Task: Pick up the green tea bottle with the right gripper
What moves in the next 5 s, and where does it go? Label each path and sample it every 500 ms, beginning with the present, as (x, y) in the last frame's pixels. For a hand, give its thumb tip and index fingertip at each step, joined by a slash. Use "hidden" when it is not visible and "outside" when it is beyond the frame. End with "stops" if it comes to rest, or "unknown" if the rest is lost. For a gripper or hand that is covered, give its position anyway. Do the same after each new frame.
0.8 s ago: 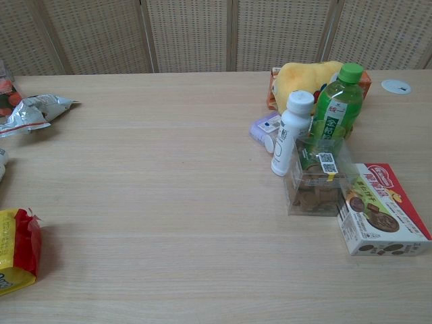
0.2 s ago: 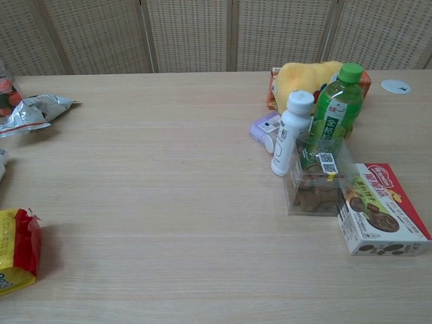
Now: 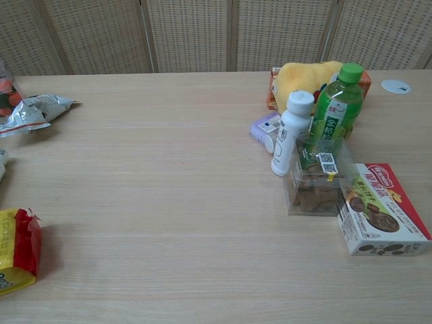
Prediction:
green tea bottle: (332, 123) (332, 123) (332, 123) (332, 123) (332, 123) (330, 122) (328, 124) (328, 124) (333, 122) (338, 120) (348, 108)
right robot hand: outside outside (395, 101)/(396, 64) (382, 109)/(387, 74) (362, 122)/(369, 86) (343, 122)/(350, 87) (331, 128)/(335, 88) (321, 136)/(327, 80) (322, 127)/(327, 79) (325, 119)/(330, 77) (336, 105)/(343, 65)

